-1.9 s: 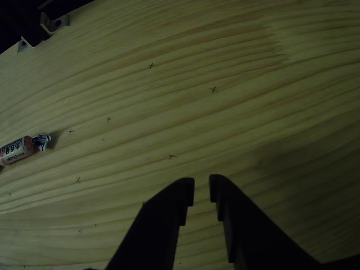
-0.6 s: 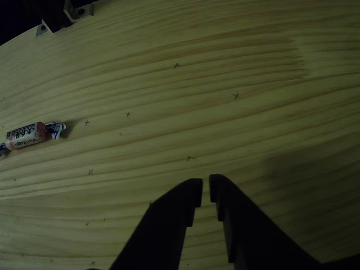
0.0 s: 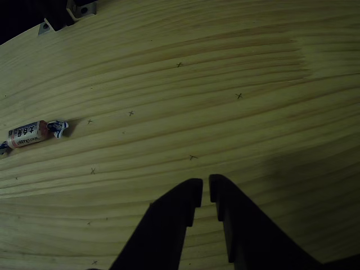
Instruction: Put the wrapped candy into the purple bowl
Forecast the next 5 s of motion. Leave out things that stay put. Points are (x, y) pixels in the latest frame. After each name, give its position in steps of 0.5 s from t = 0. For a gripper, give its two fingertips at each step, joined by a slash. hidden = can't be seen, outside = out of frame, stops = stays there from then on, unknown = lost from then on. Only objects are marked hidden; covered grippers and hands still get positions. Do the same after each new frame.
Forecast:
wrapped candy: (31, 134) (29, 154) (40, 151) (70, 114) (100, 78) (131, 75) (142, 108) (147, 145) (168, 156) (174, 164) (180, 166)
black gripper: (200, 181)/(212, 177) (200, 181)/(212, 177) (199, 180)/(212, 177) (196, 180)/(212, 177) (194, 180)/(212, 177) (171, 179)/(212, 177) (148, 178)/(212, 177) (143, 178)/(212, 177) (140, 177)/(212, 177) (144, 177)/(212, 177) (151, 177)/(212, 177)

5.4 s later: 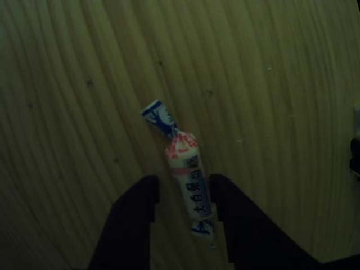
wrapped candy: (185, 168) (188, 166) (191, 165) (191, 165) (190, 165) (190, 165) (191, 165) (190, 165) (184, 181) hidden hidden
black gripper: (156, 177)/(212, 177) (166, 178)/(212, 177) (175, 178)/(212, 177) (175, 178)/(212, 177) (175, 178)/(212, 177) (175, 178)/(212, 177) (175, 178)/(212, 177) (173, 178)/(212, 176) (180, 179)/(212, 177) (188, 179)/(212, 177) (196, 180)/(212, 177)

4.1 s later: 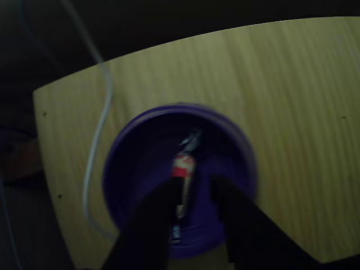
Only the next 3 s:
black gripper: (182, 179)/(212, 177) (190, 180)/(212, 177) (198, 180)/(212, 177) (201, 181)/(212, 177) stops

